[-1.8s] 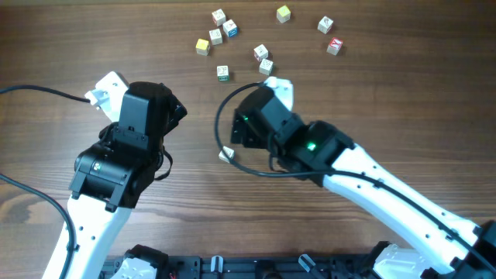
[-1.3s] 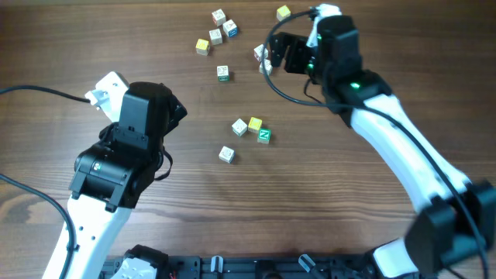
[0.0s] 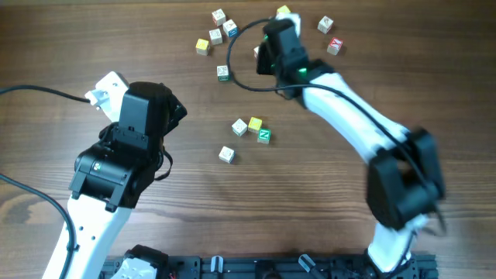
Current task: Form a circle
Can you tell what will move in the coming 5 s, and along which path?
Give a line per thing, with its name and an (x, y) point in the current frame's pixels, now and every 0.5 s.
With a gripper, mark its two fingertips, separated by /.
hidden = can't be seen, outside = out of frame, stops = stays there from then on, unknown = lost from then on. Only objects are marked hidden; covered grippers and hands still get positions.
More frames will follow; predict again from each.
robot's left gripper: (126, 122)/(163, 93) (126, 122)/(163, 93) (126, 122)/(163, 93) (126, 122)/(163, 93) (137, 130)/(158, 114) (191, 172)/(200, 167) (184, 147)/(220, 149) (202, 155)/(232, 171) (219, 154)/(226, 158) (225, 146)/(228, 148) (230, 153)/(234, 156)
robot's right gripper: (266, 50)/(280, 51) (290, 112)/(306, 114) (246, 155)/(259, 157) (245, 154)/(258, 156) (247, 148)/(273, 151) (300, 144)/(317, 151) (298, 147)/(317, 154) (315, 142)/(334, 151) stops

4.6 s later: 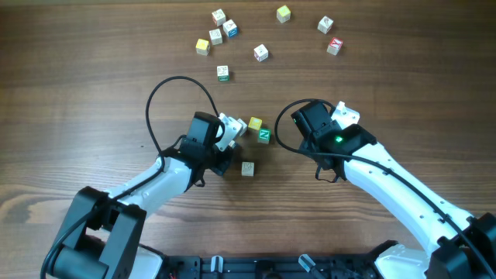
robot's left gripper: (225, 147)/(228, 149) (231, 153)/(234, 156) (231, 152)/(234, 156) (233, 143)/(238, 152) (226, 133)/(245, 162) (217, 126)/(241, 154) (222, 138)/(223, 139) (232, 161)/(232, 161) (237, 159)/(237, 159) (245, 155)/(245, 155) (245, 156)/(246, 156)
robot's right gripper: (313, 141)/(336, 152) (313, 140)/(337, 151) (316, 139)/(340, 151) (309, 130)/(335, 145) (308, 130)/(337, 146) (310, 134)/(339, 149) (309, 142)/(335, 156) (314, 148)/(328, 156) (313, 148)/(328, 155) (312, 150)/(327, 156) (309, 151)/(323, 157)

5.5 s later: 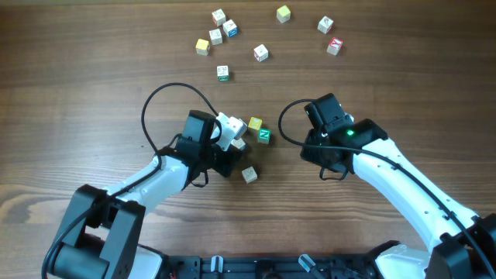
robot's left gripper: (241, 154)/(241, 154) (239, 154)/(239, 154) (237, 156)/(237, 156) (238, 154)/(238, 154) (238, 153)/(238, 153) (242, 153)/(242, 153) (227, 118)/(227, 118) (171, 113)/(171, 113) (170, 119)/(174, 118) stops
robot's right gripper: (309, 151)/(323, 157) (309, 151)/(323, 157) (308, 150)/(322, 156) (307, 148)/(321, 154) (307, 148)/(322, 154) (307, 148)/(321, 154) (308, 154)/(308, 154) (269, 140)/(269, 140) (249, 152)/(249, 152) stops

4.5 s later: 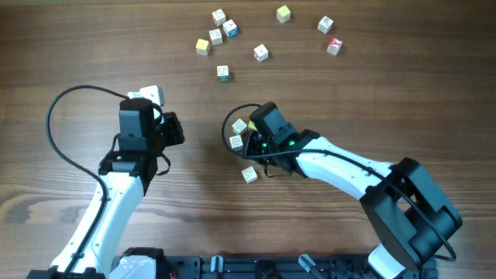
robot's right gripper: (247, 150)/(247, 150) (247, 152)/(247, 152) (246, 151)/(246, 151) (244, 149)/(244, 149) (244, 149)/(245, 149) (253, 142)/(254, 143) (235, 181)/(270, 183) (234, 179)/(263, 177) (242, 177)/(261, 176) (246, 176)/(257, 174) (244, 159)/(254, 157)

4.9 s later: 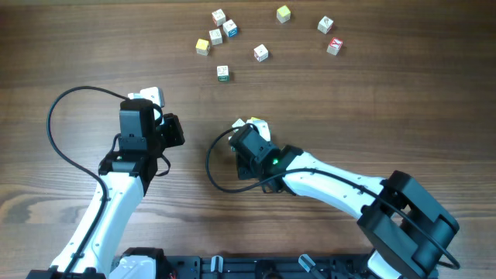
robot's right gripper: (243, 160)/(253, 159) (244, 156)/(260, 153) (246, 156)/(259, 153) (250, 153)/(259, 151) (251, 152)/(260, 150) stops

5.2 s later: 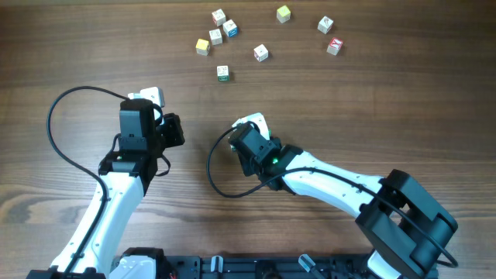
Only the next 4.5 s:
robot's left gripper: (167, 121)/(177, 119) (166, 121)/(178, 119) (176, 122)/(177, 122) (205, 138)/(205, 138) (221, 146)/(221, 146) (228, 147)/(228, 147) (230, 146)/(230, 146) stops
robot's right gripper: (248, 151)/(261, 147) (245, 155)/(263, 148) (249, 154)/(266, 151) (293, 152)/(295, 153) stops

